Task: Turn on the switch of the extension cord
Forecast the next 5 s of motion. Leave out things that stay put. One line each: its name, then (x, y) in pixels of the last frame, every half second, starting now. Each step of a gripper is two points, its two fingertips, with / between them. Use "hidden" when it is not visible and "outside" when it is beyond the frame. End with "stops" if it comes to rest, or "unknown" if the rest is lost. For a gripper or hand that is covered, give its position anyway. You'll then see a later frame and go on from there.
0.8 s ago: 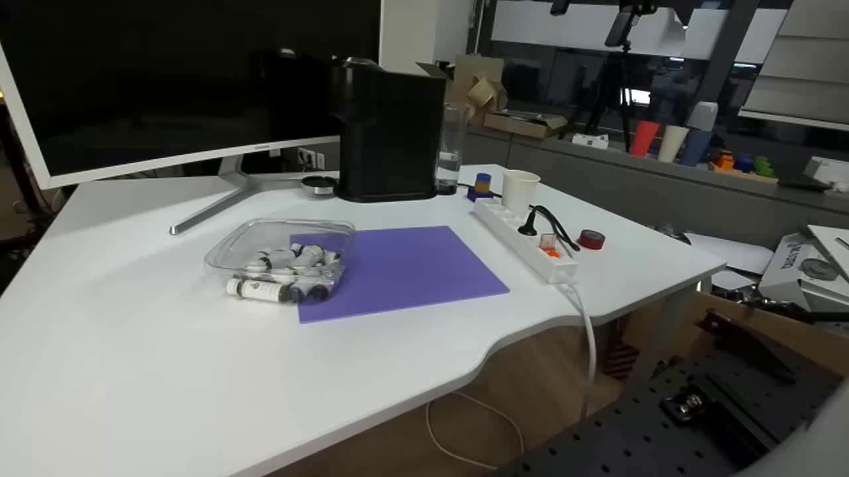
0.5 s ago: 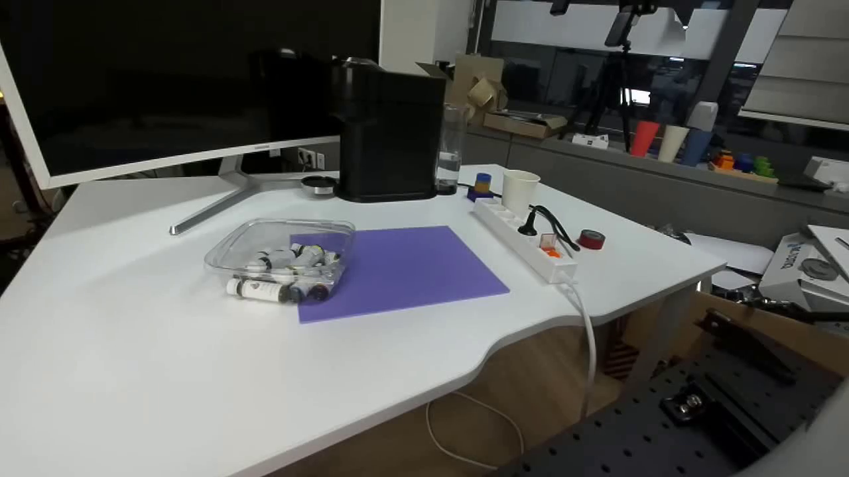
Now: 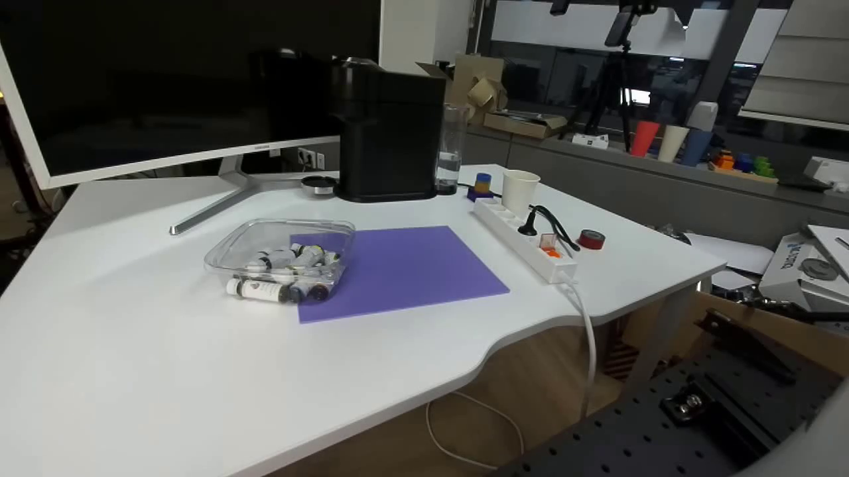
black two-finger gripper: (557, 13)/(613, 44) (558, 67)/(609, 86) (559, 115)/(606, 125) (560, 163)/(603, 164) (561, 211)/(600, 203) (557, 242)/(573, 238) (555, 251)/(560, 251) (555, 256)/(561, 256) (550, 254)/(555, 254) (554, 254)/(560, 254) (559, 254)/(564, 254)

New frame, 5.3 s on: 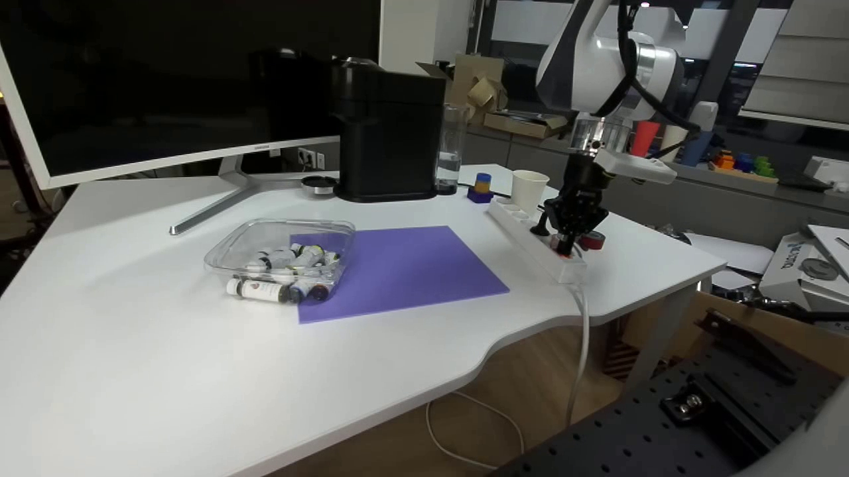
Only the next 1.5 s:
black two-finger gripper: (561, 254)/(566, 254) (549, 248)/(555, 248) (546, 213)/(566, 210) (544, 175)/(579, 169)

